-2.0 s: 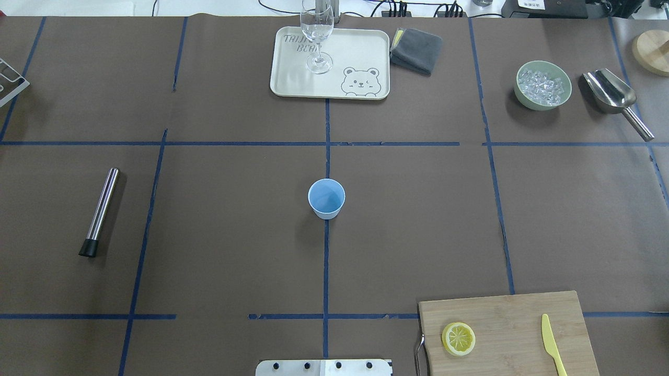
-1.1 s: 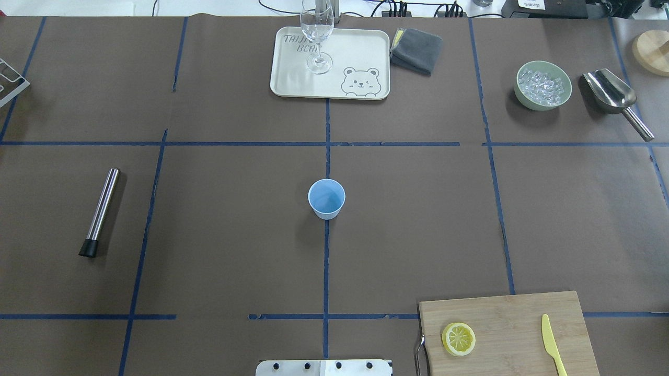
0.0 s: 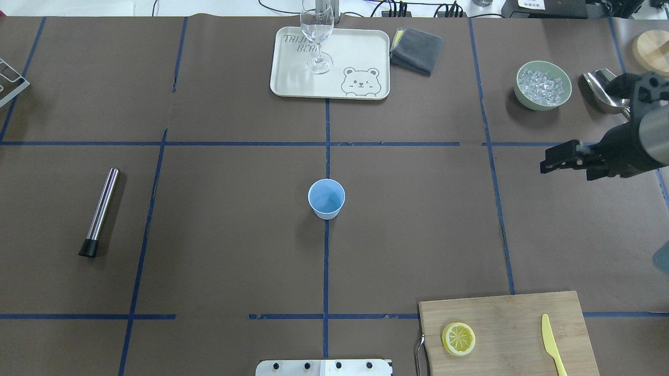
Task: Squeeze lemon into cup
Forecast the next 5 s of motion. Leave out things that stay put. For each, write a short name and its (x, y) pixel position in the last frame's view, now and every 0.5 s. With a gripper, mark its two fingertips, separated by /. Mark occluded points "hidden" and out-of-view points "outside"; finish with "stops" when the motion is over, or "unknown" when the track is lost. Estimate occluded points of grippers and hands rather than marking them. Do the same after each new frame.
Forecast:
lemon slice: (459, 338) (459, 338) (459, 338) (459, 338) (459, 338) (459, 338) (459, 338) (457, 336) (457, 328) (457, 319) (450, 305)
robot's right gripper: (545, 167)/(588, 173) (481, 230)/(526, 236) (440, 287)/(483, 286) (434, 316)/(476, 312) (431, 329)/(474, 324) (433, 334)/(475, 329) (437, 333)/(471, 328) (441, 330)/(468, 327) (446, 323)/(469, 321) (455, 308)/(466, 308) (448, 291)/(462, 292)

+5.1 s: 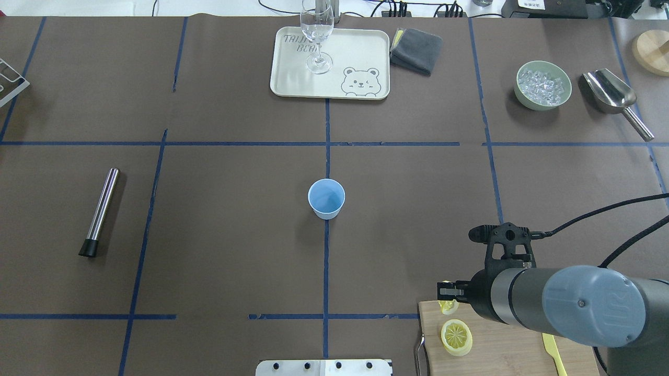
lemon slice: (448, 302) (412, 253) (374, 205) (336, 171) (329, 174) (326, 192) (326, 202) stops
robot's left gripper: outside outside outside outside outside outside outside outside (26, 120)/(65, 127) (79, 165)/(115, 169) (91, 180)/(126, 184)
robot's right gripper: (444, 288)/(458, 289) (415, 252)/(430, 254) (369, 188)/(384, 191) (333, 158)/(348, 160) (325, 166)/(340, 168) (321, 175)/(337, 178) (310, 173)/(350, 180) (356, 161)/(399, 165) (455, 143)/(498, 138) (513, 133)/(557, 127) (516, 132)/(560, 126)

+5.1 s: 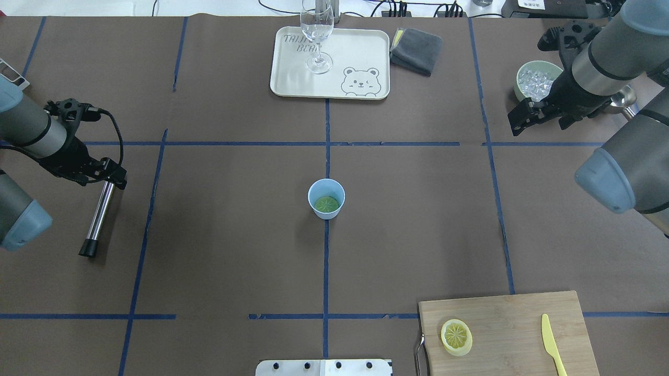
steel muddler with black tip: (100, 213) (100, 213) (100, 213) (100, 213) (100, 203) (99, 185) (109, 137) (158, 96) (221, 99) (257, 118) (290, 137)
robot's left gripper: (92, 181)/(127, 185) (95, 184)/(129, 188) (95, 186)/(130, 190) (96, 186)/(130, 190) (108, 188)/(120, 189) (110, 174)/(121, 175) (113, 103)/(125, 106) (146, 56)/(160, 59) (224, 57)/(238, 61) (266, 60)/(281, 64) (280, 113)/(295, 116)
robot's right gripper: (516, 132)/(560, 126) (516, 132)/(561, 126) (516, 132)/(561, 126) (516, 132)/(560, 126) (515, 131)/(559, 125) (515, 130)/(559, 124) (515, 129)/(559, 123) (515, 130)/(560, 124) (519, 131)/(564, 125) (526, 130)/(571, 125) (532, 130)/(577, 126)

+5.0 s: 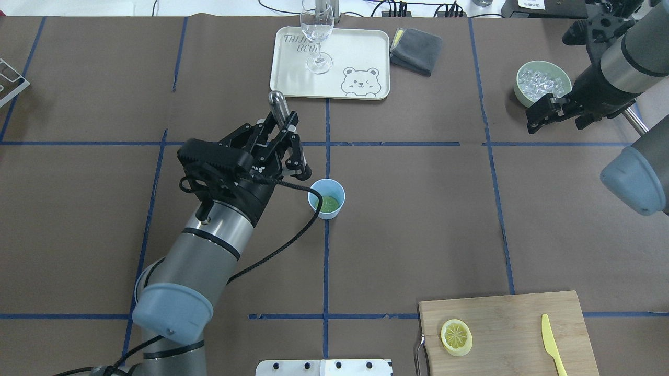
steel muddler with black tip: (290, 135) (296, 162) (308, 166) (322, 168) (325, 171) (326, 175) (326, 176) (326, 178) (327, 180) (328, 175) (331, 155)
robot's left gripper: (280, 109)/(295, 112) (288, 137)/(303, 141) (303, 140)/(318, 145) (316, 141)/(331, 146) (319, 145)/(334, 150) (321, 151)/(335, 155) (321, 153)/(335, 158) (322, 157)/(336, 162) (323, 159)/(336, 164) (326, 150)/(339, 155) (326, 114)/(341, 119)

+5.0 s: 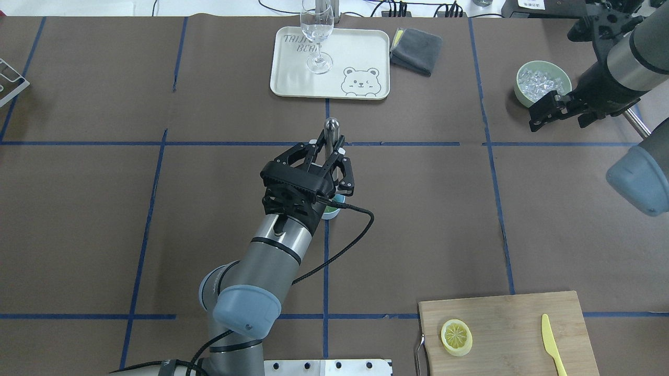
steel muddler with black tip: (331, 158) (324, 127) (262, 135) (191, 150) (120, 164) (63, 188) (60, 193) (104, 184) (103, 186) (98, 190) (104, 192)
robot's left gripper: (327, 117)/(341, 122) (317, 95)/(332, 102) (289, 87)/(301, 97) (252, 118)/(260, 126) (140, 133)/(148, 137) (70, 156)/(79, 156) (66, 164)/(78, 162) (110, 157)/(123, 158) (97, 161)/(110, 164) (100, 166)/(112, 168) (107, 162)/(119, 163)

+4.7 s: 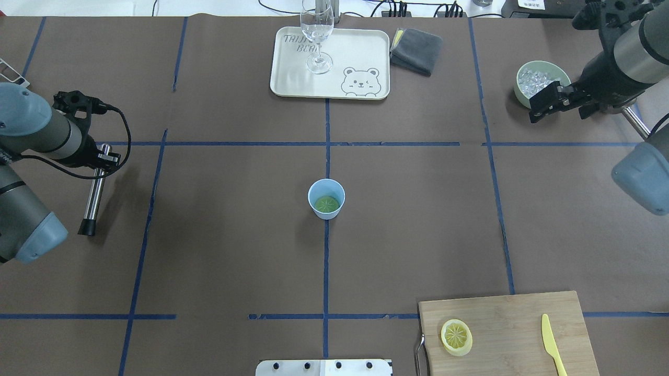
steel muddler with black tip: (96, 191) (108, 193) (119, 195) (125, 198) (129, 203) stops
robot's left gripper: (104, 164)/(116, 166) (108, 162)/(120, 162) (119, 167)/(131, 167) (132, 178)/(145, 178) (119, 177)/(154, 178) (111, 161)/(151, 163) (32, 106)/(78, 117) outside outside outside outside
robot's right gripper: (533, 119)/(580, 115) (533, 118)/(580, 114) (534, 119)/(581, 115) (535, 119)/(582, 115) (535, 119)/(582, 115) (536, 119)/(583, 115) (565, 119)/(613, 117) (652, 128)/outside outside outside outside

